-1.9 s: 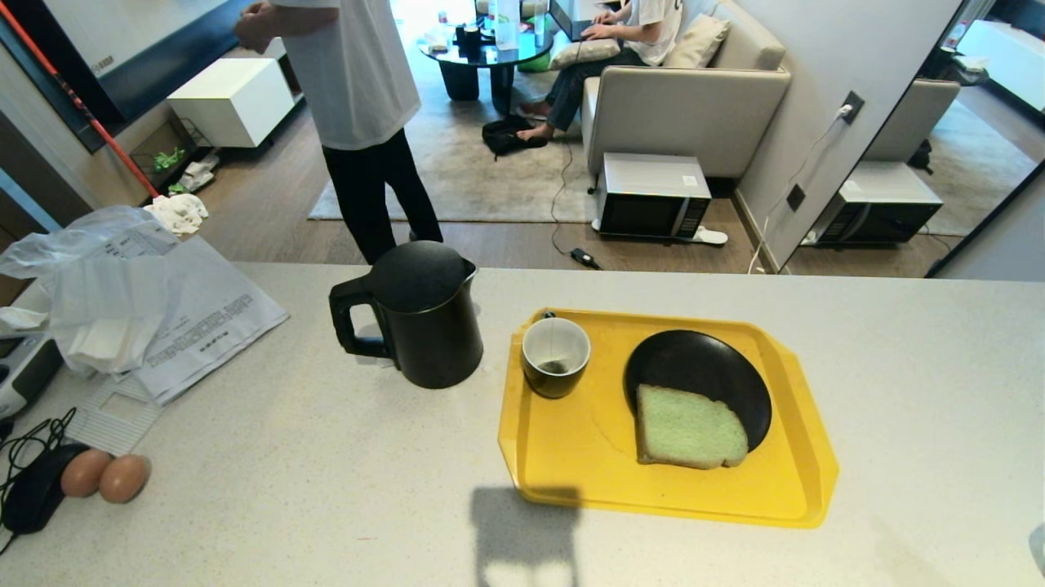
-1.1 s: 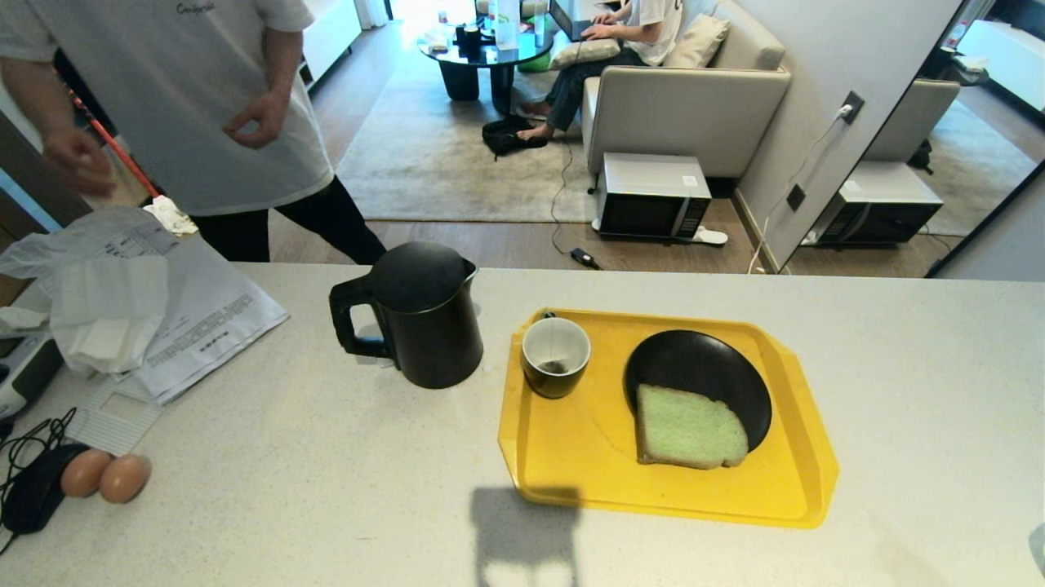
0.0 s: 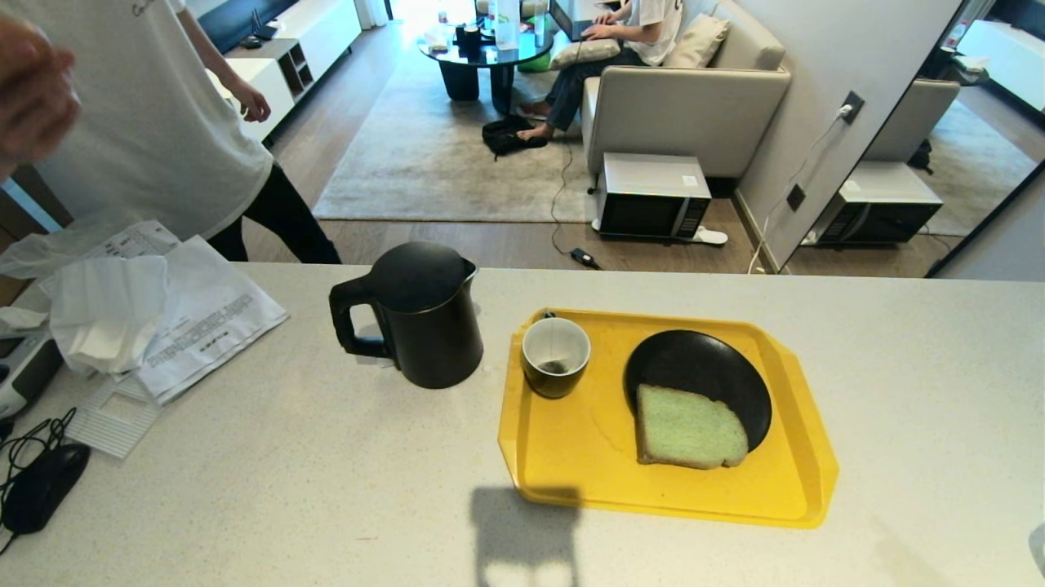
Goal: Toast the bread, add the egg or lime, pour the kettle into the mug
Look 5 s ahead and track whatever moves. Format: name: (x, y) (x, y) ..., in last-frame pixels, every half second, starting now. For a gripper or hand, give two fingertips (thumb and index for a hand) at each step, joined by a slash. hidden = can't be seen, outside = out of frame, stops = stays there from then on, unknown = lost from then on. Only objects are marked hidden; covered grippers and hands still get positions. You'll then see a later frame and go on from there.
brown egg: hidden hidden (540, 109) (656, 121) (851, 205) (1040, 316) hidden hidden hidden hidden hidden
hand on the left: (69, 62)/(75, 101) (362, 46)/(357, 63) (492, 81)/(497, 105) (652, 107)/(675, 130) (852, 185)/(864, 227) (1043, 293)/(1043, 347) outside outside outside outside outside
hand on the right: (242, 111)/(250, 119) (422, 124)/(429, 133) (507, 104)/(511, 123) (643, 106)/(655, 130) (823, 188)/(842, 218) (993, 280)/(1021, 310) outside outside outside outside (967, 324)/(974, 338)

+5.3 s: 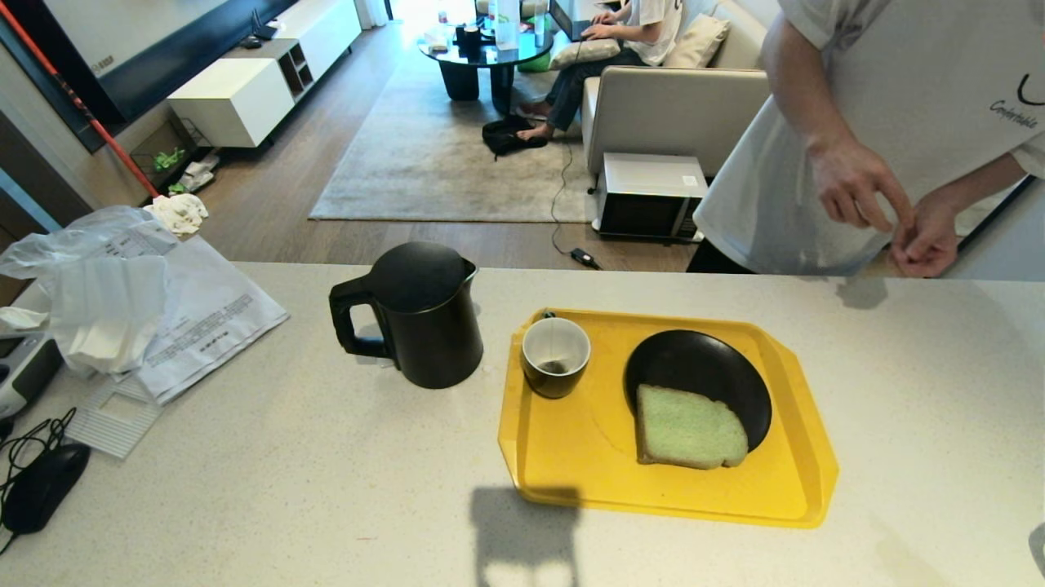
hand on the left: (908, 222)/(890, 228) (808, 146)/(793, 153) (720, 93)/(712, 103) outside outside outside outside outside outside outside outside
hand on the right: (898, 243)/(900, 266) (810, 147)/(800, 159) (723, 95)/(720, 108) (620, 56)/(616, 72) outside outside outside outside outside outside outside
robot's right gripper: outside outside outside outside outside (967, 393)/(969, 393) (893, 479)/(894, 480) (838, 491)/(840, 491) (783, 487)/(832, 513) (757, 461)/(824, 494) (761, 465)/(837, 499)

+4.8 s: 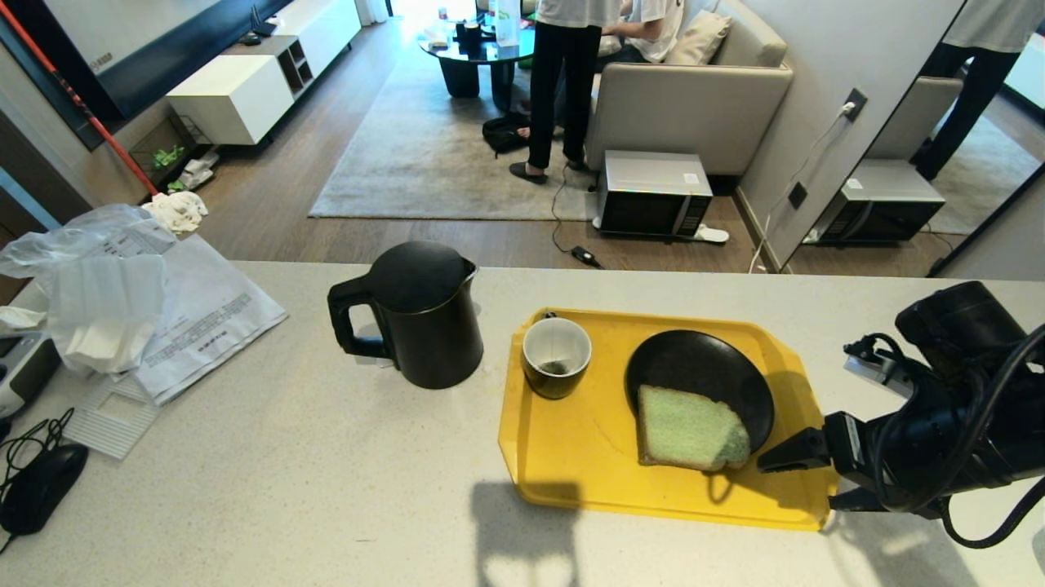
hand on the left: outside outside outside outside outside outside outside outside (205, 34)/(196, 41) (93, 41)/(78, 51) outside
hand on the right: outside outside outside outside outside outside outside outside (317, 66)/(326, 73) (212, 100)/(219, 108) (88, 146)/(95, 155)
robot's right gripper: (761, 465)/(833, 499) (762, 468)/(840, 504) (756, 469)/(835, 506) (743, 454)/(817, 502) (735, 441)/(805, 494) (720, 436)/(786, 490) (698, 408)/(759, 467) (702, 409)/(762, 468) (701, 397)/(755, 459) (710, 389)/(757, 454) (712, 394)/(757, 460)

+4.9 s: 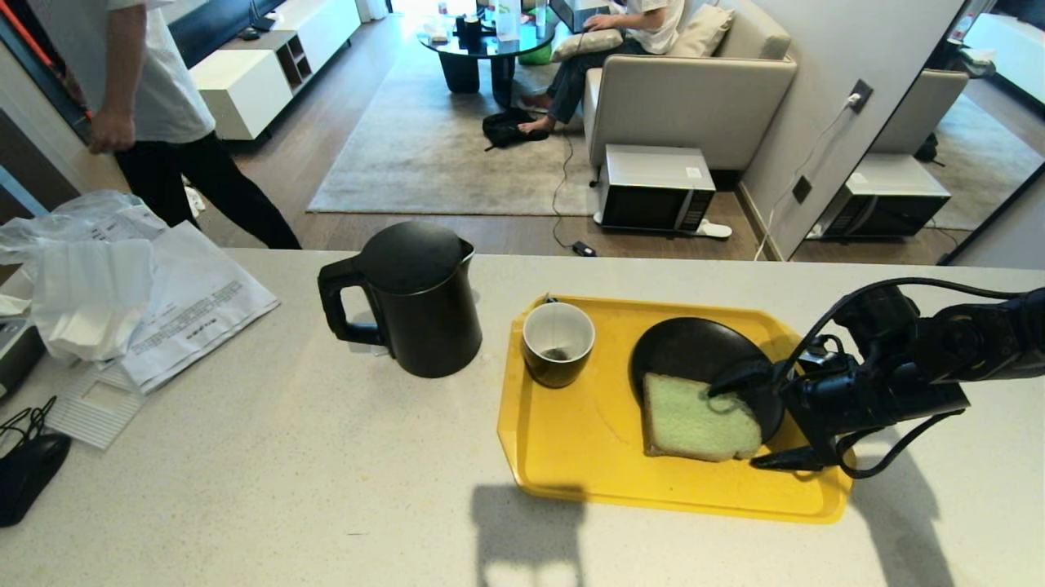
green bread slice: (697, 417) (697, 417) (697, 417) (694, 413) (686, 403) (701, 408) (724, 405) (765, 408) (832, 408) (917, 391) (998, 382)
hand on the right: (91, 142)/(98, 152) (78, 159)/(87, 166) (70, 170)/(80, 174) outside (33, 209)/(41, 204) outside outside outside outside outside outside
robot's right gripper: (713, 392)/(758, 458) (710, 394)/(754, 462) (709, 393)/(752, 461) (716, 409)/(743, 451) (731, 428)/(732, 429) (746, 431)/(747, 433) (772, 422)/(773, 424) (810, 400)/(812, 402) (893, 411)/(895, 412) (1010, 398)/(1012, 398) outside

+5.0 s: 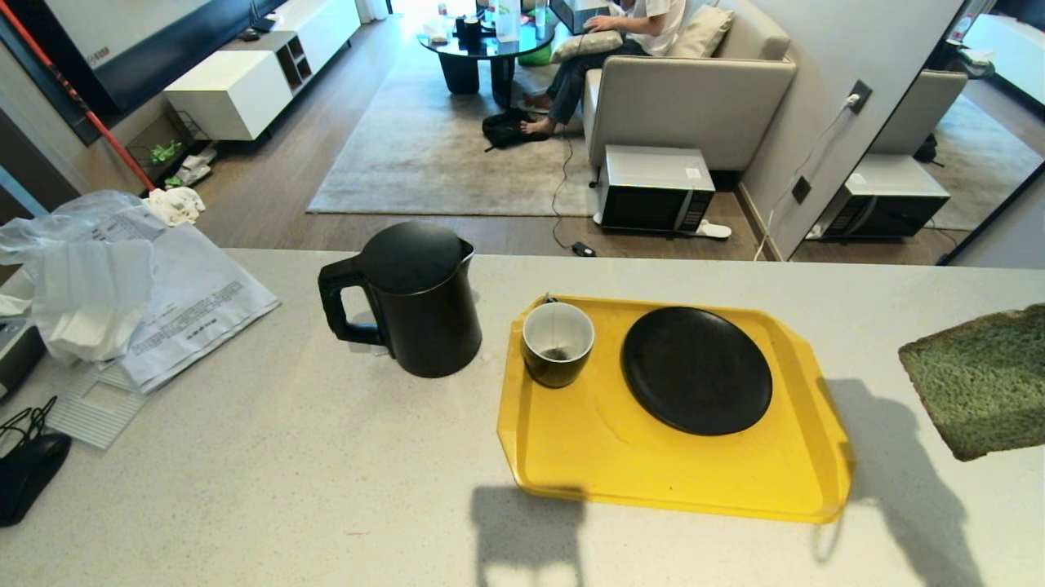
green bread slice: (998, 382) (1024, 429) (1026, 436) (1027, 440) (1025, 440) (1025, 440) (1025, 440) (1028, 439) (1036, 431) stops
black plate: (697, 370) (697, 370) (697, 370) (697, 370) (695, 364) (679, 319) (673, 307) stops

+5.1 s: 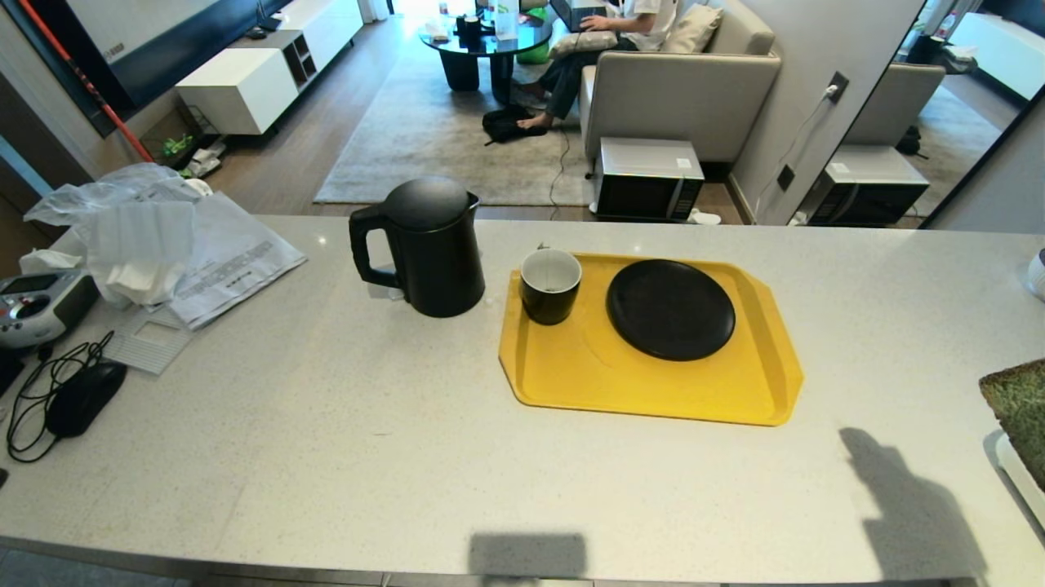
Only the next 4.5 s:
green bread slice: (1035, 429) (1035, 429) (1035, 429) (1033, 425) (1031, 421) (1033, 416) (1032, 406) (1025, 381) (1017, 354) (1010, 326)
black plate: (671, 310) (669, 311) (669, 311) (577, 308) (484, 305) (352, 335) (319, 347) stops
brown egg: hidden hidden hidden hidden (1032, 576) (903, 477) (869, 455) stops
brown egg: hidden hidden hidden hidden (996, 478) (854, 396) (818, 378) stops

